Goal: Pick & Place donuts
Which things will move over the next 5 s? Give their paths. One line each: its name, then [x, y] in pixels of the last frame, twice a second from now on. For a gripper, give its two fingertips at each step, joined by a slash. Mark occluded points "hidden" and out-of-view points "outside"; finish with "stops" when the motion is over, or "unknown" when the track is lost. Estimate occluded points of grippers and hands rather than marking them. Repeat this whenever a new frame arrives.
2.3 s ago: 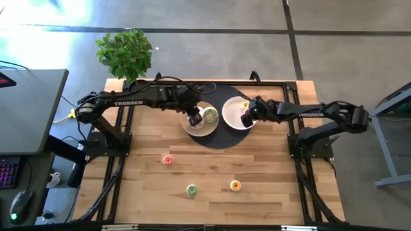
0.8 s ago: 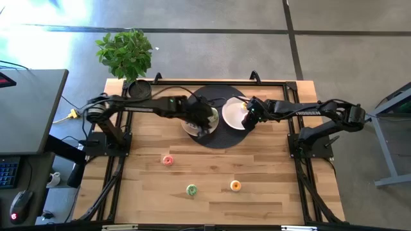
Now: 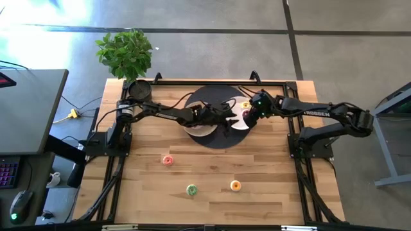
small orange donut with green icing on one side: [236, 186] [236, 186] [236, 186] [236, 186] [236, 186] [236, 186] [236, 186] [236, 186] [236, 186] [235, 185] [234, 176]
small pink donut: [247, 114] hidden hidden [235, 124] hidden hidden hidden [241, 119] stops
robot's left gripper: [236, 116]/[239, 120] [242, 116]/[244, 121] [236, 116]/[238, 121] [204, 107]/[206, 111] [174, 95]/[176, 99] [171, 97]/[174, 100] [171, 97]/[173, 101] [170, 114]/[172, 118] [179, 134]/[181, 137] stops
robot's right gripper: [247, 114]/[250, 111] [243, 119]/[246, 116] [244, 121]/[246, 117] [243, 119]/[243, 119] [231, 134]/[231, 134] [231, 123]/[231, 123] [236, 109]/[236, 109] [233, 146]/[233, 146] [237, 176]/[236, 171] [235, 188]/[234, 182] [235, 180]/[235, 179]

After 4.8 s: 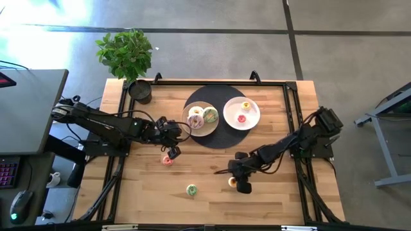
small orange donut with green icing on one side: [234, 182] [234, 166] hidden hidden hidden hidden hidden hidden [237, 109] stops
robot's left gripper: [181, 135]/[182, 139] [181, 135]/[182, 139] [181, 135]/[183, 138] [181, 135]/[183, 138] [181, 135]/[183, 138] [181, 135]/[182, 138] [181, 135]/[182, 139] [181, 136]/[182, 140] [181, 136]/[182, 140] [181, 137]/[183, 140] [179, 145]/[180, 148]
robot's right gripper: [233, 181]/[233, 177] [234, 165]/[234, 165] [254, 95]/[254, 95] [249, 104]/[249, 103] [247, 108]/[249, 105] [239, 114]/[242, 110] [238, 117]/[240, 113] [250, 111]/[250, 111] [244, 111]/[244, 111] [245, 107]/[245, 107] [234, 120]/[234, 120]

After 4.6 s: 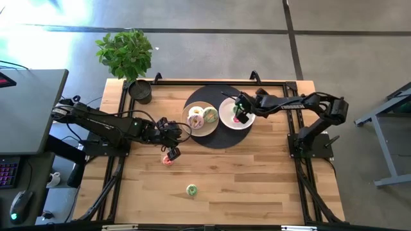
small pink striped donut: [168, 160] [168, 160] [168, 160] [168, 160] [168, 160] hidden hidden [227, 115] [229, 114] [229, 115] [230, 118]
robot's left gripper: [181, 137]/[183, 140] [176, 147]/[177, 151] [173, 159]/[174, 162] [171, 159]/[172, 162] [170, 160]/[172, 163] [173, 162]/[174, 164] [209, 137]/[209, 137] [231, 115]/[231, 116] [228, 113]/[230, 118] [227, 120]/[230, 125] [227, 123]/[229, 129]
robot's right gripper: [247, 105]/[247, 105] [229, 127]/[229, 127] [219, 141]/[219, 137] [219, 141]/[219, 134] [220, 141]/[220, 134] [224, 139]/[224, 133] [250, 137]/[252, 131] [261, 133]/[263, 128] [260, 132]/[263, 127] [257, 132]/[259, 127] [257, 132]/[259, 127]

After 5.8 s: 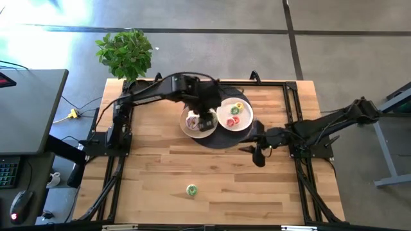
small green donut: [191, 190] [191, 190] [191, 190] [191, 190] [191, 190] [205, 153] [235, 120] [245, 114] stops
robot's left gripper: [210, 111]/[212, 119] [191, 107]/[194, 115] [184, 118]/[187, 125] [178, 126]/[180, 133] [178, 134]/[180, 142] [178, 134]/[180, 141] [178, 132]/[180, 139] [178, 128]/[181, 136] [178, 129]/[181, 136] [166, 118]/[170, 125] [160, 123]/[162, 131]
robot's right gripper: [240, 148]/[240, 142] [226, 156]/[227, 150] [202, 172]/[202, 166] [191, 189]/[191, 183] [192, 191]/[192, 187] [202, 160]/[202, 160] [236, 117]/[236, 117] [244, 113]/[245, 112] [243, 115]/[246, 111] [253, 103]/[255, 98] [265, 110]/[266, 105]

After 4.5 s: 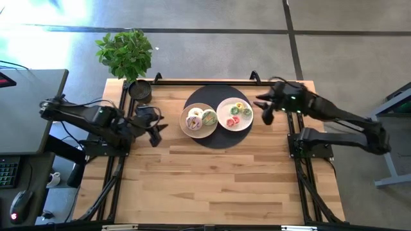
robot's left gripper: [166, 118]/[170, 125] [160, 123]/[162, 131] [156, 123]/[157, 131] [160, 127]/[160, 135] stops
robot's right gripper: [253, 103]/[255, 98] [265, 110]/[266, 105] [266, 112]/[268, 107] [261, 118]/[262, 112] [259, 119]/[260, 114] stops

